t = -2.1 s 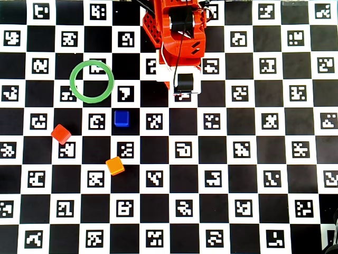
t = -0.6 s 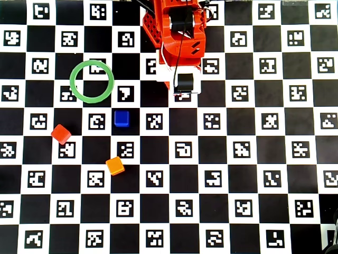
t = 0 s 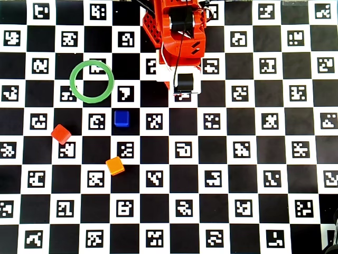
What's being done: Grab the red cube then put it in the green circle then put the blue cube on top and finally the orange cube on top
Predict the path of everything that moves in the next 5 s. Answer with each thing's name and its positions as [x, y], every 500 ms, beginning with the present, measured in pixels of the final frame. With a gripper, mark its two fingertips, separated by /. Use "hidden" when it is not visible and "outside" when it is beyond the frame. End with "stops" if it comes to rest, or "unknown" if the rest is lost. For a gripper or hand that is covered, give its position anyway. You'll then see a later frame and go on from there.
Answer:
red robot gripper: [175, 89]/[181, 89] [175, 91]/[181, 91] [175, 101]/[181, 102] [168, 117]/[173, 118] [116, 125]/[116, 131] [63, 126]/[55, 138] [63, 122]/[37, 148] [64, 124]/[36, 150] [66, 127]/[39, 153] [66, 127]/[41, 154] [68, 128]/[44, 155]

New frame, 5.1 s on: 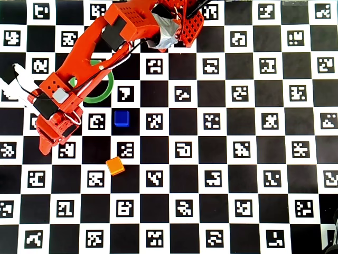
red cube: [61, 134] [61, 134] [62, 134] [62, 131] [63, 126] [64, 121] [75, 104] [86, 88] [93, 78] stops
red robot gripper: [68, 128]/[45, 155] [68, 128]/[45, 155] [67, 128]/[52, 146] [68, 125]/[56, 138] [68, 120]/[57, 134] [69, 115]/[57, 130] [78, 98]/[71, 114] [87, 81]/[85, 98] [93, 72]/[92, 89] stops

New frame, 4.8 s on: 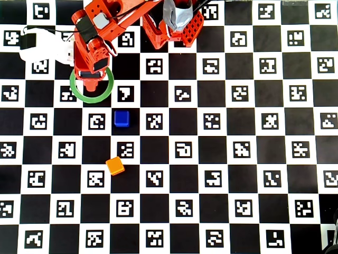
red robot gripper: [91, 72]/[91, 90] [92, 72]/[93, 90] [93, 72]/[93, 89] [93, 72]/[93, 89] [92, 72]/[93, 90] [93, 71]/[97, 102] [93, 70]/[95, 106] [89, 68]/[86, 107] [87, 64]/[81, 103] [94, 71]/[84, 111] [111, 87]/[109, 127]

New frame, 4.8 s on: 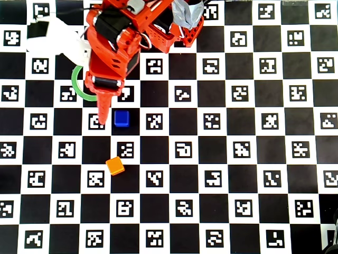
blue cube: [121, 119] [121, 119] [121, 119] hidden hidden hidden hidden hidden [123, 95] [107, 84] [93, 73]
red robot gripper: [107, 83]/[102, 124] [118, 92]/[119, 131] [122, 99]/[127, 135] [122, 105]/[126, 138] [121, 109]/[123, 139] [120, 110]/[121, 133] [120, 108]/[120, 127] [121, 104]/[121, 122] [122, 89]/[121, 107] [106, 77]/[105, 94] [91, 66]/[91, 83]

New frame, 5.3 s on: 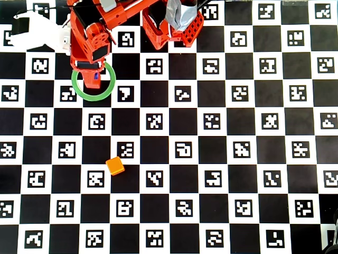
red robot gripper: [90, 66]/[89, 83] [89, 67]/[88, 84] [90, 68]/[88, 86] [91, 69]/[89, 86] [91, 69]/[90, 87] [90, 69]/[90, 90] [91, 68]/[93, 103] [89, 65]/[90, 104] [87, 62]/[85, 104] [95, 75]/[94, 117] [112, 102]/[118, 143]

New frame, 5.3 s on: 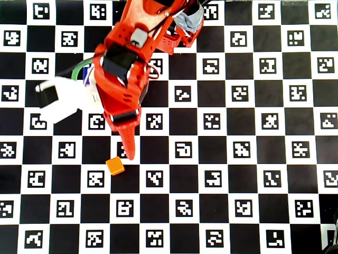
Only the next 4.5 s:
red robot gripper: [122, 118]/[132, 159] [117, 145]/[132, 184] [112, 156]/[130, 192] [112, 157]/[129, 192] [112, 158]/[126, 191] [112, 158]/[122, 185] [111, 151]/[116, 169] [107, 133]/[111, 151] [104, 115]/[106, 132] [101, 104]/[104, 121]

